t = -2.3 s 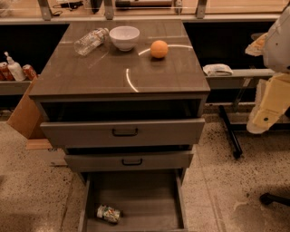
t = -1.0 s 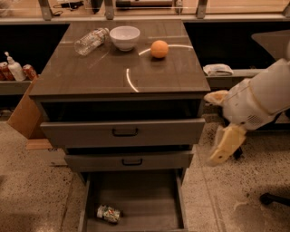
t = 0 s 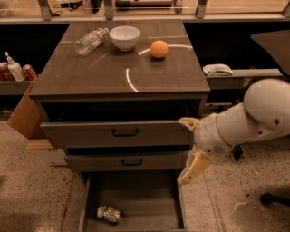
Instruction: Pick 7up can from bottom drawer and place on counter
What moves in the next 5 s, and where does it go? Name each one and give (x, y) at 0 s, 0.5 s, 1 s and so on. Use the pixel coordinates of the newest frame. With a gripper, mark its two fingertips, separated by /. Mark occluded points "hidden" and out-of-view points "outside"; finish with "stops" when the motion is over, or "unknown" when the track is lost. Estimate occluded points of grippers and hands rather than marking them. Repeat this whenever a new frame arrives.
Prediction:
robot gripper: (180, 121)/(180, 182) (166, 145)/(165, 202) (162, 151)/(159, 204) (156, 156)/(153, 208) (146, 166)/(144, 214) (136, 175)/(132, 220) (131, 179)/(127, 224) (128, 182)/(124, 226) (123, 186)/(117, 227) (120, 189)/(112, 229) (119, 191)/(110, 229)

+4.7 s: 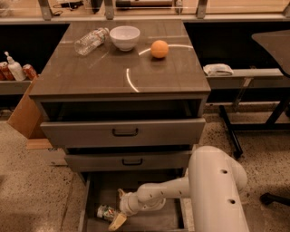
7up can: (109, 214) (109, 214) (109, 214) (109, 214) (108, 212) (107, 212) (111, 210) (119, 207) (124, 201) (127, 192) (127, 182)
robot gripper: (119, 190)/(111, 229) (119, 192)/(109, 229) (117, 194)/(108, 229) (114, 197)/(106, 228) (110, 203)/(105, 221) (108, 203)/(104, 220) (111, 200)/(108, 218) (119, 198)/(117, 216) (123, 191)/(124, 211) (125, 181)/(127, 203) (125, 170)/(129, 193)

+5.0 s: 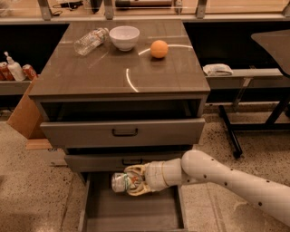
7up can: (127, 182) (127, 178) (126, 168) (126, 157) (127, 147) (131, 120) (135, 91) (138, 77) (139, 70) (139, 66) (139, 67)
robot gripper: (125, 170)/(129, 193) (124, 166)/(129, 190) (123, 155)/(129, 180) (122, 144)/(129, 169) (123, 133)/(130, 159) (126, 106)/(134, 133) (130, 76)/(137, 103) (136, 63)/(140, 89) (137, 58)/(139, 82) (139, 53)/(139, 77) (140, 49)/(139, 79)

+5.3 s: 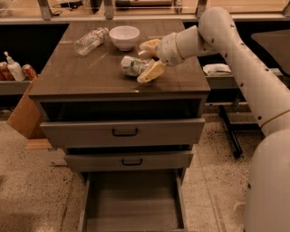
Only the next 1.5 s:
robot gripper: (140, 46)/(139, 80) (144, 41)/(142, 84) (149, 35)/(146, 84) (163, 27)/(156, 83)

